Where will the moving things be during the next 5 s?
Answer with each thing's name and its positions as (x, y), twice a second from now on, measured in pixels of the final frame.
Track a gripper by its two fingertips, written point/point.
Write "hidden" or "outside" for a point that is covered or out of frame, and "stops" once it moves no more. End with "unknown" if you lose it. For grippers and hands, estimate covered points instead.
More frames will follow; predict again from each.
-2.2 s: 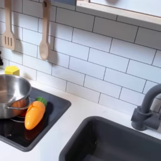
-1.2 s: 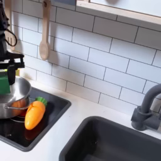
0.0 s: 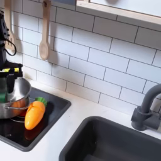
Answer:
steel pot: (12, 96) (12, 96) (12, 96) (12, 96) (12, 96) (12, 96) (12, 96) (12, 96) (9, 95) (6, 90) (4, 88)
gripper: outside/(9, 88) outside/(11, 90) outside/(12, 79) outside/(11, 75) outside/(9, 82) outside/(8, 86) outside/(6, 87) outside/(3, 82) outside/(1, 84) outside outside

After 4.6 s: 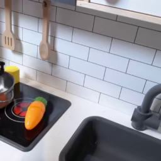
steel pot: (5, 89) (4, 87) (4, 86) stops
gripper: outside outside outside outside outside outside outside outside outside outside/(2, 97) outside/(16, 99)

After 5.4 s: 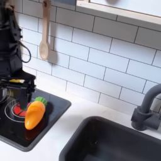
gripper: (1, 99)/(24, 102) (13, 91)/(36, 94) (16, 87)/(38, 90) (10, 96)/(33, 100) (9, 99)/(32, 103) (8, 97)/(31, 101) (8, 97)/(31, 101) (8, 97)/(31, 101) (6, 104)/(28, 109) (12, 110)/(34, 115) (17, 115)/(39, 121)

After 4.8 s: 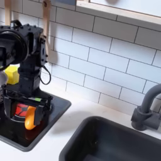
orange toy carrot: (35, 113) (35, 113) (35, 113) (36, 113) (36, 113) (35, 112) (27, 105) (24, 102) (23, 102) (22, 98) (20, 92)
gripper: (15, 114)/(36, 120) (20, 113)/(42, 118) (27, 110)/(47, 114) (26, 110)/(46, 114) (26, 114)/(42, 118) (27, 114)/(41, 118) (20, 107)/(34, 110) (15, 104)/(30, 106) (15, 104)/(30, 106) (15, 107)/(30, 109) (16, 99)/(31, 101)

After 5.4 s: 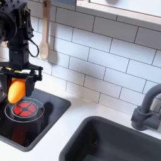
orange toy carrot: (18, 87) (10, 80) (3, 75) (2, 73) (1, 75) hidden hidden hidden hidden hidden hidden
gripper: (10, 89)/(26, 91) (1, 81)/(17, 82) outside/(9, 77) outside/(7, 75) outside/(3, 80) outside outside outside outside outside outside

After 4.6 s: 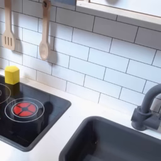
steel pot: hidden hidden hidden hidden hidden hidden (1, 86) (2, 87) (5, 93) (8, 98) (8, 99)

